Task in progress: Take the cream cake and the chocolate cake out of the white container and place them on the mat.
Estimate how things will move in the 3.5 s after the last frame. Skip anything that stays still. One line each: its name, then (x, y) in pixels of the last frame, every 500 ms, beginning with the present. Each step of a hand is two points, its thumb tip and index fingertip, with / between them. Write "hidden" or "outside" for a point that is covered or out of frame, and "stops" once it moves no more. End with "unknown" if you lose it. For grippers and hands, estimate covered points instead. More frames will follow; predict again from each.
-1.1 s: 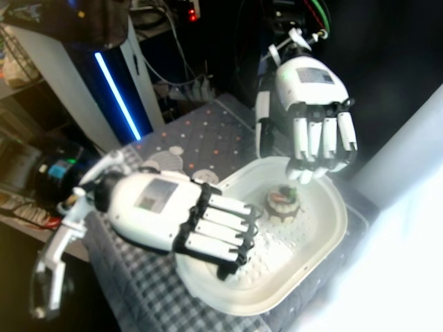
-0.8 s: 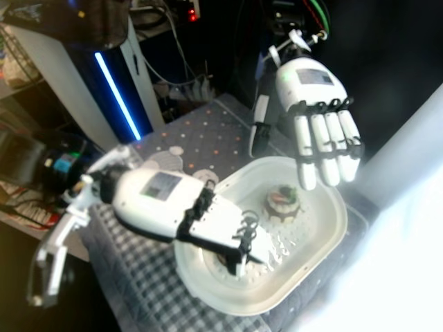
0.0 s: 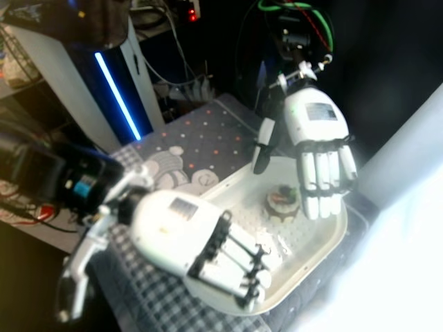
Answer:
cream cake with fruit topping: (282, 203) (282, 203) (282, 203) (282, 196) (275, 178) (239, 145) (209, 147) (203, 147)
brown chocolate cake: (233, 250) hidden hidden hidden (214, 226) (178, 184) (164, 178) (159, 175)
left white robot hand: (222, 229)/(271, 265) (223, 234)/(264, 262) (223, 238)/(250, 258) (216, 232)/(239, 243) (199, 212)/(223, 212) (165, 172)/(185, 168) (153, 168)/(170, 167) (149, 165)/(167, 165)
right white robot hand: (258, 172)/(312, 217) (261, 180)/(303, 224) (267, 185)/(292, 217) (271, 179)/(288, 205) (264, 162)/(280, 186) (228, 132)/(236, 149) (201, 133)/(207, 148) (197, 131)/(204, 149)

